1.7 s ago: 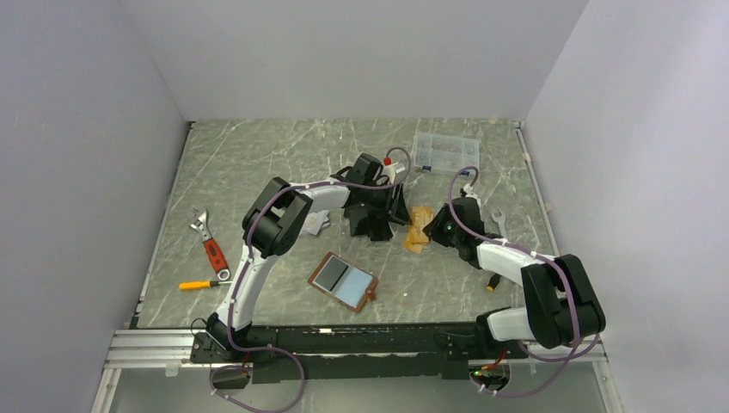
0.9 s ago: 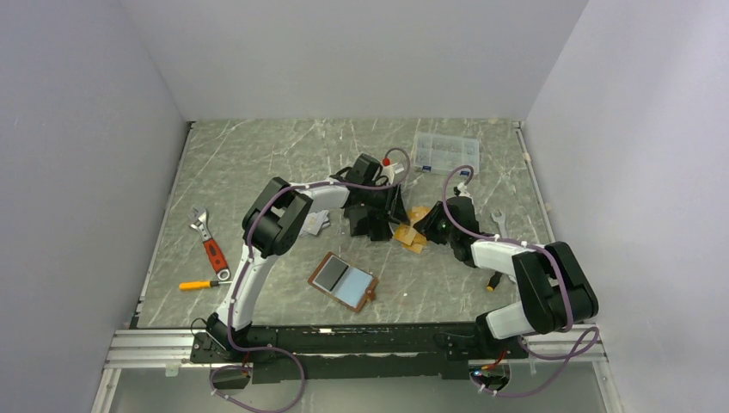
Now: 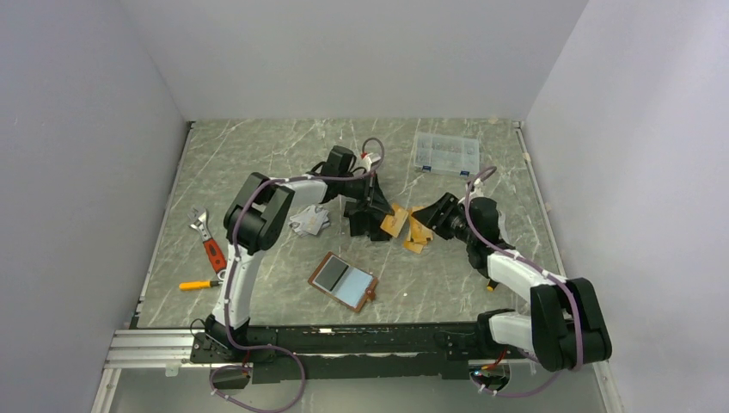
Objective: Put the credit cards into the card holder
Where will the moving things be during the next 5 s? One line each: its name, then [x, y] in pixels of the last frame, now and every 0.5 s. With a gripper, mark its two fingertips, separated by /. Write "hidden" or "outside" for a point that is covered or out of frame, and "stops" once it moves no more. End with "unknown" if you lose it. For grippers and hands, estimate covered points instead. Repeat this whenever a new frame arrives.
orange credit card: [394, 220] [392, 228] [389, 237] [387, 245] [384, 253] [382, 261] [379, 269] [377, 277] [375, 286] [372, 294] [369, 293]
robot's left gripper: [394, 214]/[394, 214] [399, 193]/[399, 193] [396, 196]/[396, 196] [393, 198]/[393, 197] [343, 201]/[349, 202] [322, 253]/[330, 253] [322, 261]/[330, 262] stops
robot's right gripper: [413, 213]/[423, 220] [405, 204]/[409, 207] [404, 202]/[405, 202] [394, 210]/[394, 210] [377, 249]/[377, 249] [361, 297]/[361, 297] [374, 312]/[374, 312] [375, 313]/[375, 313] [374, 311]/[374, 311] [372, 303]/[372, 303] [358, 289]/[358, 289]

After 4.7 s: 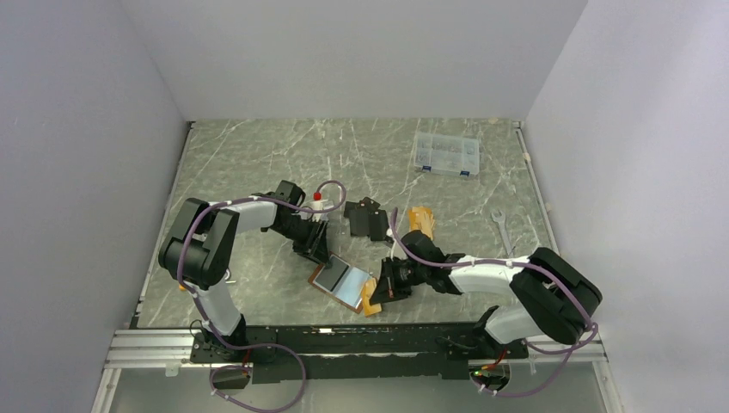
orange credit card: [371, 297] [368, 292] [365, 287] [362, 282] [358, 277] [356, 273] stops
robot's right gripper: [370, 301]/[370, 301] [356, 290]/[356, 290] [354, 290]/[354, 290] [362, 280]/[362, 280] [359, 276]/[359, 276] [355, 278]/[355, 278] [352, 276]/[353, 276] [352, 271]/[352, 271] [348, 271]/[348, 271] [349, 271]/[355, 273] [359, 271]/[362, 272]

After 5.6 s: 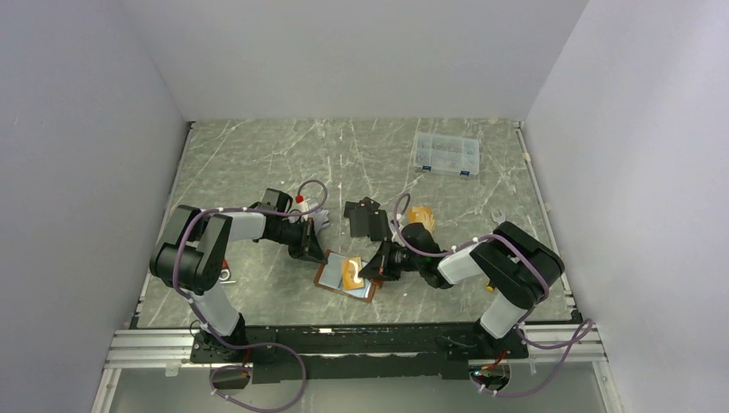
orange credit card: [352, 273] [352, 273] [349, 272] [346, 272] [339, 269] [335, 269] [332, 268] [329, 263] [325, 260] stops
brown leather card holder: [347, 276] [347, 276] [347, 275] [347, 275] [347, 274] [347, 273] [346, 273] [342, 268] [336, 264] stops
robot's left gripper: [327, 261]/[327, 261] [328, 261]/[328, 261] [328, 260]/[328, 260] [328, 260]/[328, 260] [328, 259]/[328, 259] [327, 258]/[327, 258] [327, 256]/[327, 256] [323, 247]/[323, 247] [318, 248]/[318, 248] stops
robot's right gripper: [359, 274]/[359, 274] [359, 274]/[359, 274] [356, 273]/[356, 274] [353, 273]/[353, 273] [346, 272]/[347, 272] [335, 273]/[343, 274] [330, 273]/[343, 273] [333, 266]/[354, 265] [356, 269]/[379, 267] [356, 266]/[369, 264] [371, 269]/[372, 269]

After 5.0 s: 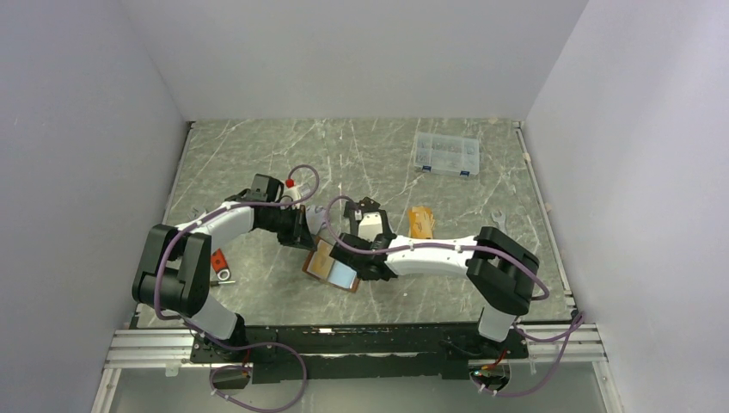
orange credit card: [322, 261] [330, 254] [336, 252] hidden hidden hidden hidden hidden hidden hidden hidden
brown leather card holder: [334, 266] [340, 261] [344, 262] [350, 268] [350, 270] [350, 270] [348, 269] [360, 271] [366, 272] [370, 272] [374, 272]
robot's left gripper: [316, 248]/[316, 248] [328, 240]/[328, 240] [343, 246]/[343, 246] [358, 259]/[358, 259] [357, 267]/[369, 269] [341, 249]/[348, 254] [342, 262]/[345, 273] [352, 261]/[352, 272] [364, 270]/[364, 280] stops
robot's right gripper: [371, 269]/[371, 269] [374, 267]/[374, 267] [358, 264]/[359, 264] [370, 270]/[370, 270] [372, 271]/[373, 271] [372, 270]/[372, 270] [372, 269]/[372, 269] [388, 263]/[388, 263] [397, 269]/[402, 270] stops

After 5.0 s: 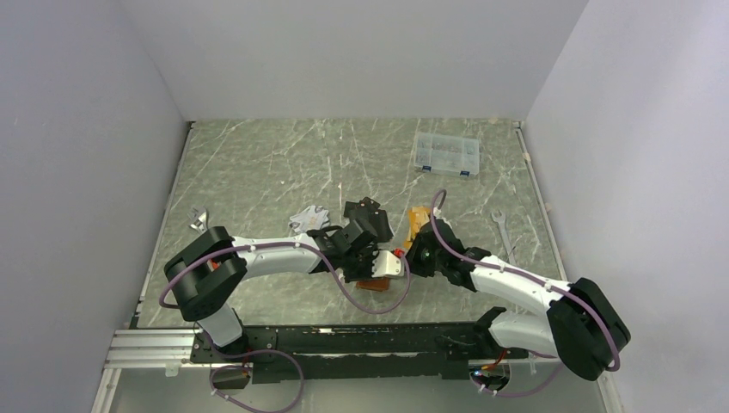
brown leather card holder: [374, 272] [374, 272] [373, 270] [371, 268] [371, 268] [371, 268] [368, 268] [362, 268] [350, 269] [339, 274] [333, 279]
robot's left gripper: [367, 271]/[367, 277] [367, 270]/[367, 276] [367, 271]/[367, 275] [366, 271]/[365, 275] [366, 272]/[365, 275] [363, 271]/[363, 274] [357, 269]/[356, 273] [343, 277]/[342, 280] [331, 275]/[330, 278] [299, 252]/[301, 255] [305, 228]/[307, 234]
robot's right gripper: [399, 265]/[400, 265] [396, 264]/[396, 265] [389, 261]/[389, 261] [378, 262]/[378, 262] [376, 262]/[377, 262] [374, 261]/[375, 261] [371, 262]/[371, 262] [371, 265]/[372, 265] [355, 265]/[356, 265] [342, 282]/[342, 282] [346, 284]/[346, 284]

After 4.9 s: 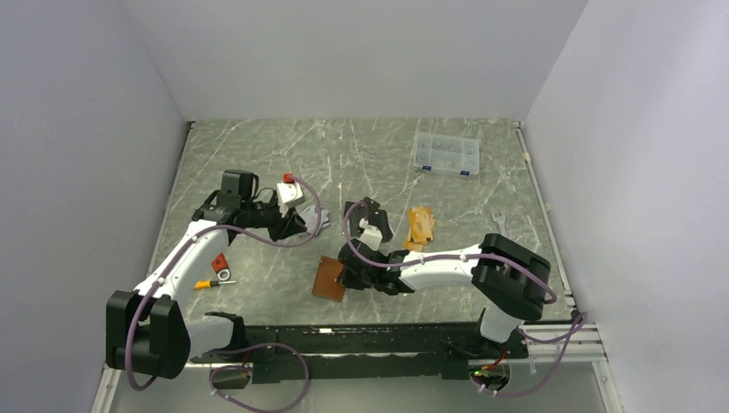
brown leather card holder: [330, 278] [347, 280] [385, 273] [397, 267] [401, 266] [400, 267] [395, 265] stops
robot's left gripper: [305, 224]/[307, 229] [325, 258]/[324, 265] [350, 283]/[349, 284] [360, 266]/[359, 267] [377, 264]/[376, 265] [388, 261]/[387, 262] [391, 270]/[391, 270] [393, 275]/[393, 275] stops
robot's right gripper: [344, 284]/[345, 284] [361, 283]/[361, 283] [398, 277]/[398, 277] [409, 268]/[410, 268] [411, 268]/[423, 270] [410, 263]/[423, 265] [398, 255]/[411, 257] [404, 259]/[417, 259] [407, 258]/[411, 258] [408, 259]/[408, 259] [405, 265]/[405, 265]

